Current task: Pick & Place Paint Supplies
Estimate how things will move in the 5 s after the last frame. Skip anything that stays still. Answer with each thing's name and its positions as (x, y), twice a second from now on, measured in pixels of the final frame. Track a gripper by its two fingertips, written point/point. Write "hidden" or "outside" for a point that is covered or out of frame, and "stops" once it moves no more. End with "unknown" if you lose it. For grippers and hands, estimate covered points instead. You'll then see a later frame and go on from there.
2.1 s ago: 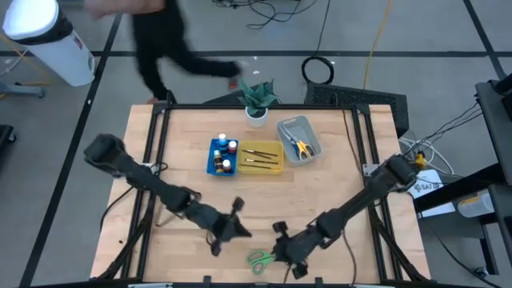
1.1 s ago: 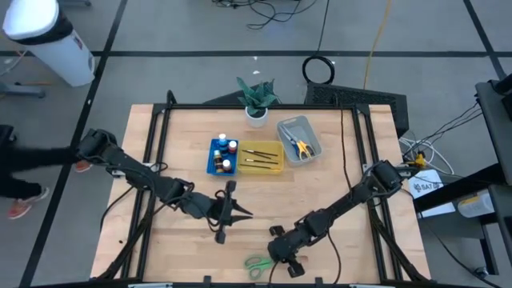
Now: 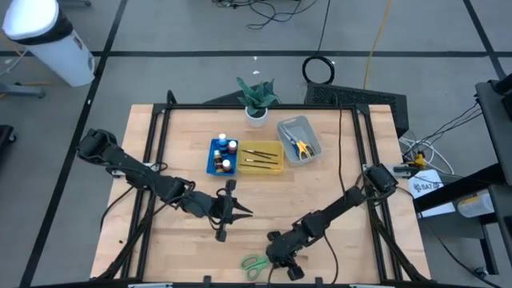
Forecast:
green-handled scissors: (262, 263) (256, 264) (254, 262) (253, 260) (255, 248) (263, 219) (264, 217) (266, 217) (269, 218) (272, 218) (274, 216)
robot's left gripper: (253, 213)/(253, 216) (253, 213)/(252, 216) (252, 213)/(252, 215) (254, 209)/(254, 212) (254, 208)/(253, 211) (253, 208)/(253, 211) (251, 208)/(251, 211) (248, 215)/(248, 217) (260, 206)/(260, 209) (260, 203)/(259, 205) (257, 202)/(257, 204)
robot's right gripper: (273, 265)/(273, 265) (261, 253)/(261, 253) (252, 234)/(252, 234) (256, 263)/(256, 263) (253, 250)/(253, 250) (261, 226)/(261, 226) (274, 234)/(274, 234) (281, 235)/(281, 235) (284, 236)/(284, 236) (284, 236)/(284, 236) (279, 238)/(279, 238)

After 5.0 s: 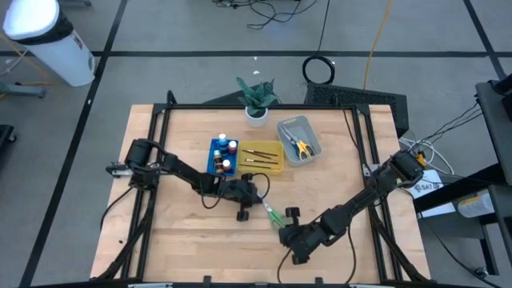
green-handled scissors: (274, 216) (274, 215) (275, 217) (274, 216) (274, 214) (282, 187) (289, 160) (295, 140) (295, 140) (291, 142) (291, 143)
robot's left gripper: (257, 202)/(257, 204) (256, 201)/(256, 203) (256, 202)/(256, 204) (256, 202)/(256, 204) (256, 202)/(256, 204) (260, 204)/(260, 206) (258, 209)/(258, 212) (259, 207)/(258, 210) (258, 207)/(258, 210) (258, 207)/(258, 210) (224, 189)/(223, 191)
robot's right gripper: (279, 237)/(279, 237) (275, 237)/(274, 229) (289, 230)/(287, 221) (288, 225)/(286, 219) (291, 224)/(290, 223) (286, 228)/(286, 227) (294, 195)/(294, 194) (303, 150)/(303, 149) (304, 151)/(304, 150) (299, 151)/(301, 144) (313, 149)/(315, 143)

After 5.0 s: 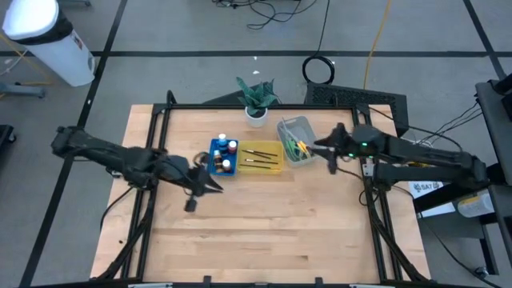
robot's left gripper: (226, 191)/(225, 193) (216, 187)/(215, 190) (210, 172)/(209, 175) (206, 171)/(206, 174) stops
robot's right gripper: (311, 147)/(313, 141) (321, 165)/(321, 160) (327, 158)/(328, 152) (323, 161)/(323, 154) (318, 172)/(317, 166) stops

